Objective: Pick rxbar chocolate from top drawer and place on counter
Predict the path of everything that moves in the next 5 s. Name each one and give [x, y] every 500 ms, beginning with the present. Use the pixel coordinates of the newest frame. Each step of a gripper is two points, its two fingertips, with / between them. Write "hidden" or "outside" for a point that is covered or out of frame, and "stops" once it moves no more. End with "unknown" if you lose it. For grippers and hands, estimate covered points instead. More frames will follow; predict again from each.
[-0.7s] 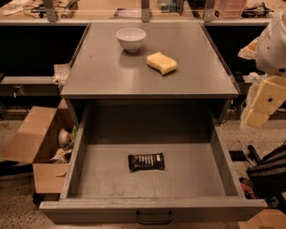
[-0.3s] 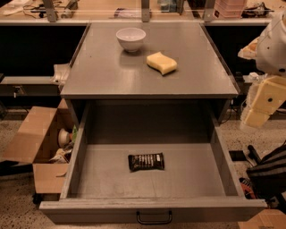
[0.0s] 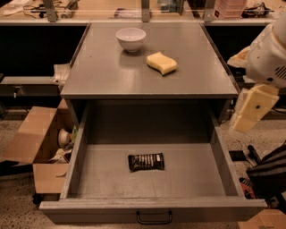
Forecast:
robot gripper with yellow fingers: [228, 63]/[235, 134] [196, 79]/[200, 145] [172, 95]/[172, 158] [157, 106]/[156, 167] [154, 107]/[154, 168] [151, 115]/[152, 171] [149, 124]/[150, 173] [151, 128]/[150, 175] [152, 133]/[150, 179] [151, 137]/[148, 184] [148, 142]/[145, 182]

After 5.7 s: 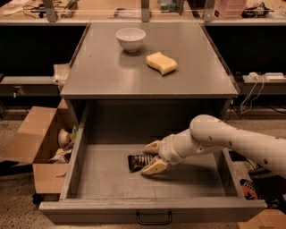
black rxbar chocolate bar: [146, 162] [148, 159] [155, 142] [163, 127] [168, 117] [174, 102] [185, 79] [192, 73] [195, 71] [196, 71] [198, 72]
robot gripper with yellow fingers: [144, 150]/[142, 172] [145, 148]/[143, 166] [149, 131]/[147, 148] [158, 116]/[157, 134] [163, 106]/[161, 124] [169, 92]/[166, 109] [182, 68]/[177, 84] [191, 62]/[184, 76] [195, 61]/[188, 73] [197, 62]/[189, 73] [198, 62]/[191, 73]

